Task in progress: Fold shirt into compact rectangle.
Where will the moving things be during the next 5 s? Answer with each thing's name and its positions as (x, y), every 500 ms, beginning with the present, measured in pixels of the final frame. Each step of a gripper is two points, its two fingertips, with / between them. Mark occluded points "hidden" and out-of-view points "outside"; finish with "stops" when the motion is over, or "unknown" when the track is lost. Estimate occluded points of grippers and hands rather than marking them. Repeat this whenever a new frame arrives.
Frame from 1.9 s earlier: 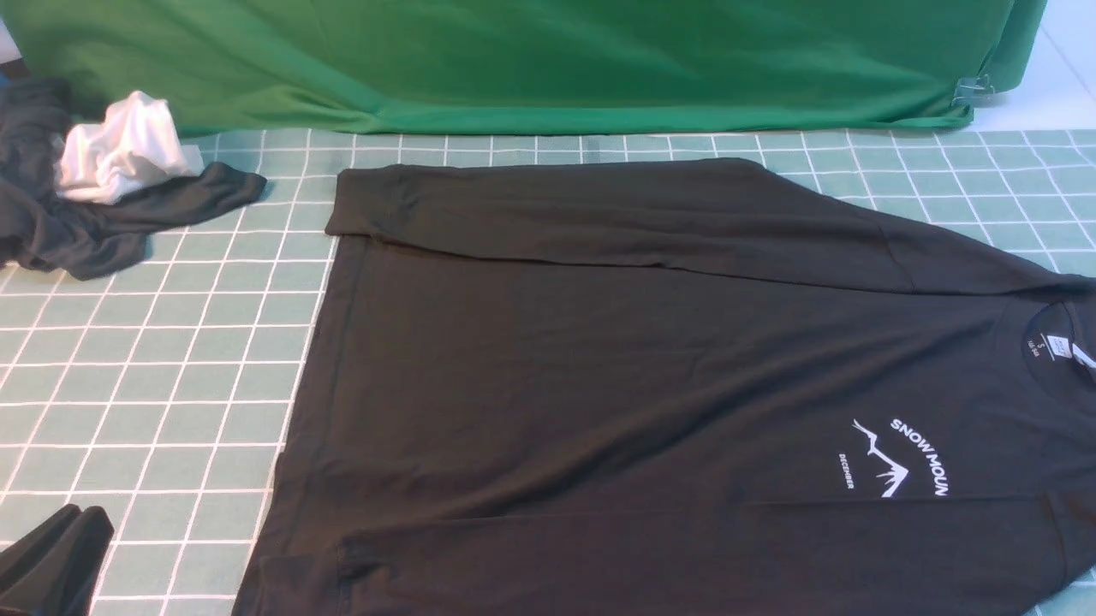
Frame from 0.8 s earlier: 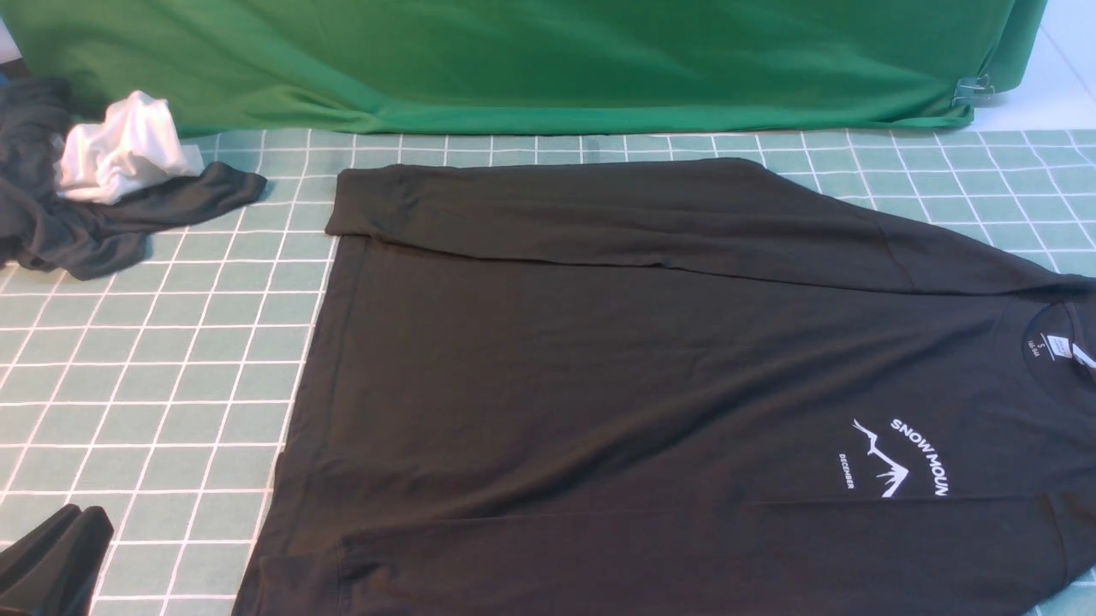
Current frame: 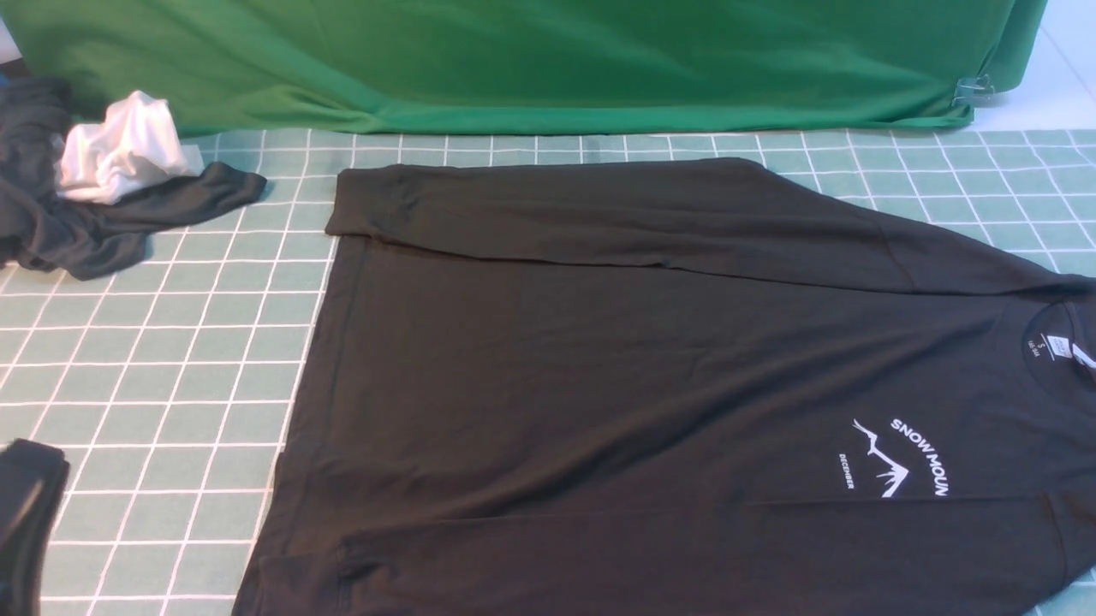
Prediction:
robot's left gripper: (41, 462)/(40, 459) (96, 426)/(102, 423) (254, 612)/(273, 607) (260, 595)/(304, 580) (281, 560)/(282, 559) (287, 371)/(288, 371) (325, 275)/(329, 274) (318, 189)/(367, 167) (321, 203)/(356, 183) (329, 206)/(360, 186) (352, 168)/(353, 168)

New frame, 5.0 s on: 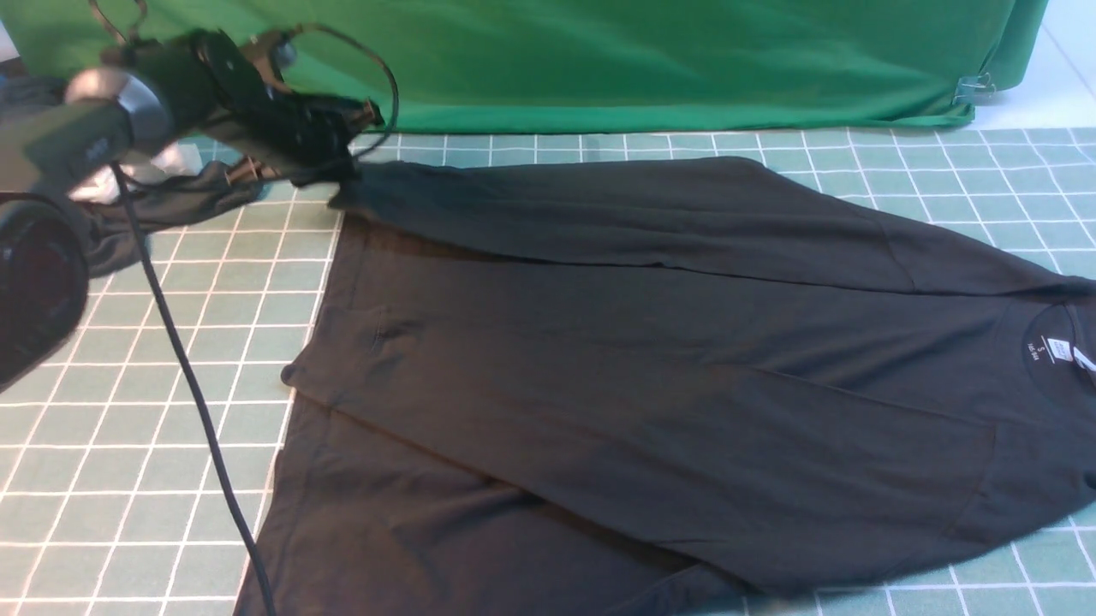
robot's left gripper: (352, 168)/(353, 168) (336, 87)/(338, 86) (309, 302)/(311, 302) (323, 438)/(331, 435) (229, 438)/(295, 424) outside outside outside outside (272, 550)/(275, 549) (269, 550)/(271, 550)
robot's right gripper: outside outside outside outside outside outside outside (1090, 344)/outside (1088, 355)/outside outside/(923, 571) (858, 603)/(883, 548)

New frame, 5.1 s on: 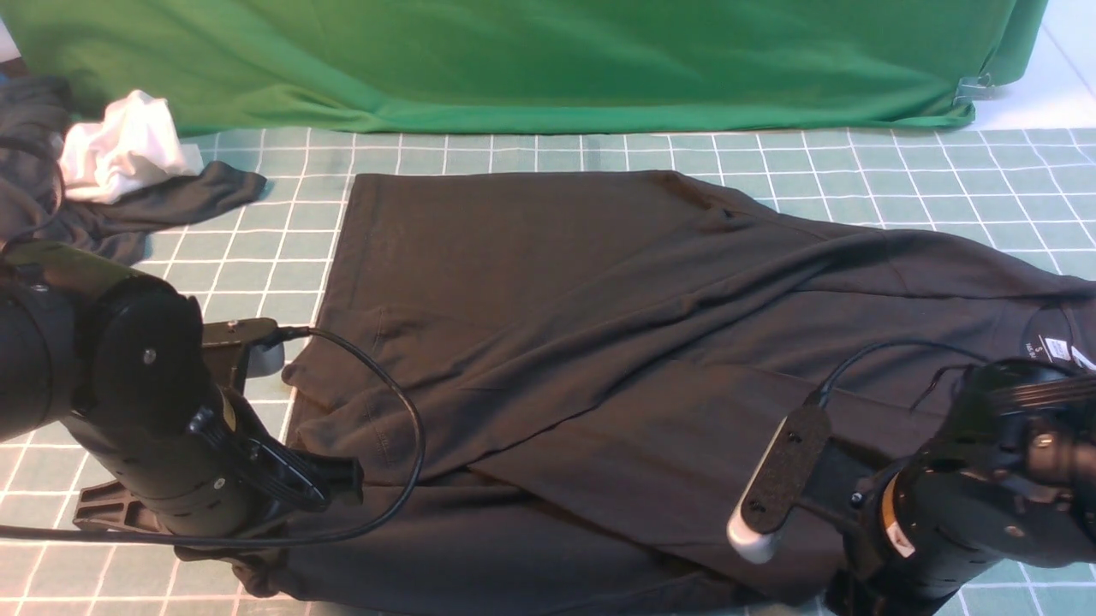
black long-sleeve shirt: (651, 395) (651, 395) (656, 428) (665, 393) (675, 358) (678, 346) (682, 335) (682, 342) (682, 342) (682, 342) (676, 324)
robot's left gripper: (269, 550)/(271, 550) (276, 536)/(278, 536) outside (268, 472)/(270, 471) (338, 251)/(339, 251) (366, 227)/(368, 226) (357, 314)/(380, 312) (328, 407)/(349, 405) (315, 383)/(376, 379) (352, 367)/(363, 367) (337, 246)/(340, 246)
robot's right gripper: (858, 610)/(881, 555) (862, 570)/(864, 566) outside (863, 513)/(866, 510) (847, 322)/(850, 320) (828, 267)/(830, 266) (829, 269)/(832, 267) (840, 283)/(843, 282) (840, 284)/(843, 282) (840, 283)/(843, 282) (834, 240)/(837, 239)

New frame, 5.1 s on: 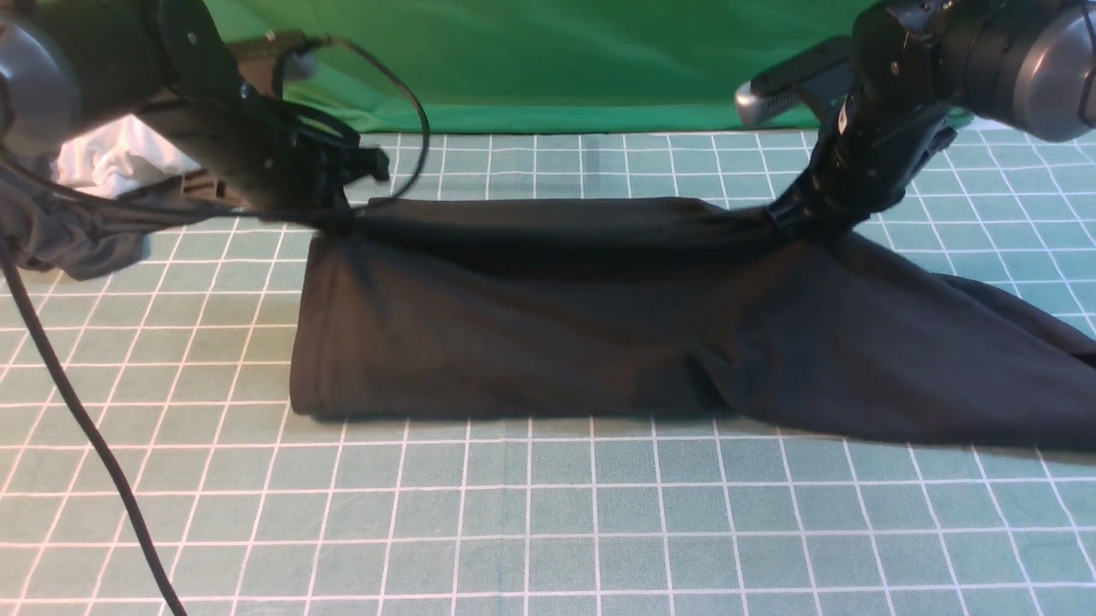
black long-sleeve shirt: (675, 320) (675, 305) (675, 304) (676, 306) (676, 306) (676, 306) (677, 306) (682, 303) (683, 303) (683, 303) (729, 310)
robot's left gripper: (338, 218)/(341, 218) (348, 184)/(350, 184) (327, 127)/(366, 115) (303, 73)/(332, 67) (316, 117)/(320, 116) (321, 116)/(328, 115) (324, 115)/(332, 113) (323, 115)/(333, 113) (322, 114)/(333, 112) (319, 128)/(332, 126) (310, 257)/(326, 253)
robot's right gripper: (830, 224)/(833, 223) (791, 218)/(795, 216) (808, 159)/(841, 139) (949, 223)/(950, 223) outside (1092, 383)/outside outside outside outside (1087, 365)/outside outside

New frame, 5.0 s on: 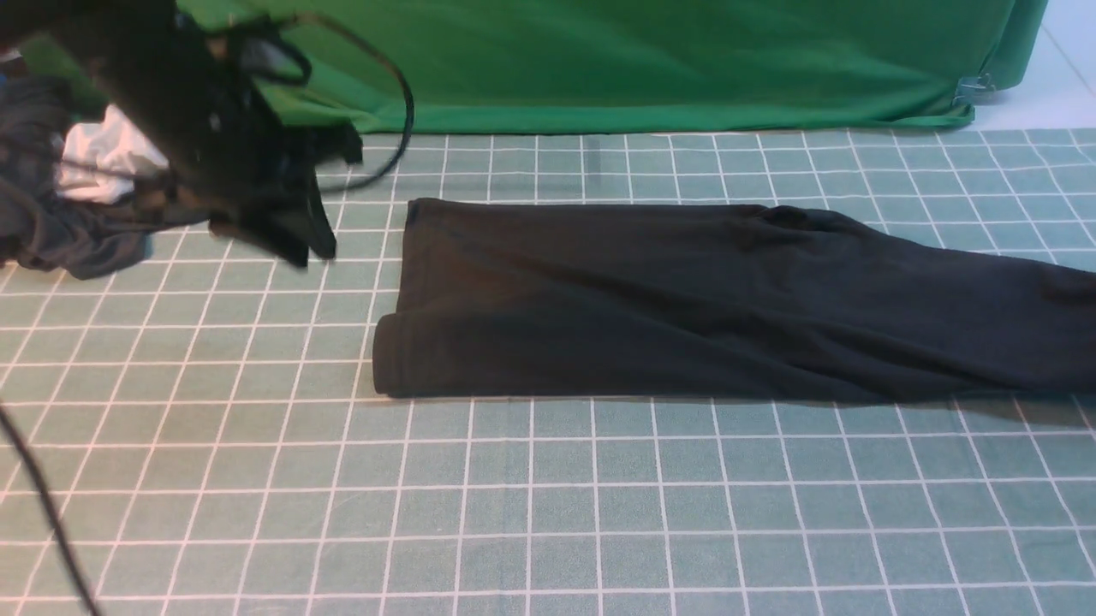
black long-sleeve shirt: (729, 310) (728, 327) (725, 370) (728, 407) (735, 440) (728, 465) (674, 459) (650, 462) (645, 465) stops
robot's left gripper: (310, 257)/(326, 253) (362, 377)/(418, 365) (404, 394)/(409, 393) (341, 570)/(347, 568) (302, 521)/(370, 510) (294, 275)/(374, 266) (272, 192)/(354, 180) (276, 192)/(357, 179) stops
robot's right gripper: outside outside outside outside outside (1062, 300)/(1069, 302) (612, 319)/(618, 319) (436, 419)/(452, 417) (539, 375)/(582, 361) outside outside

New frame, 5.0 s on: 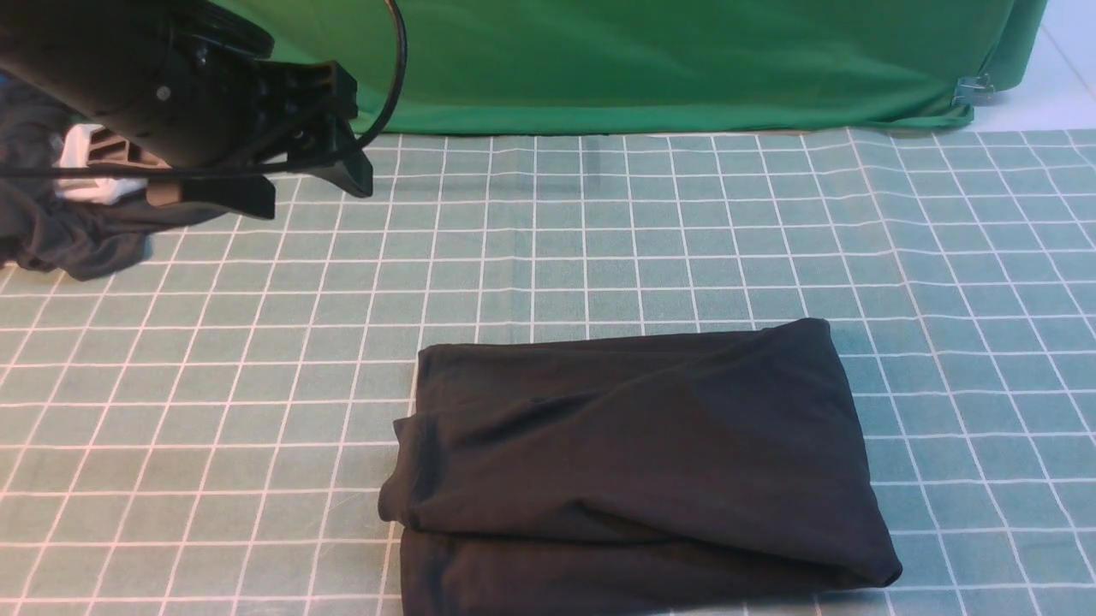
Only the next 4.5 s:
robot's left gripper: (279, 199)/(359, 182) (310, 171)/(314, 170) (312, 151)/(314, 151) (310, 140)/(311, 140) (310, 143)/(312, 143) (187, 104)/(189, 104) (133, 348)/(134, 349) (148, 462)/(149, 463) (87, 474)/(89, 474) (103, 512)/(105, 512)

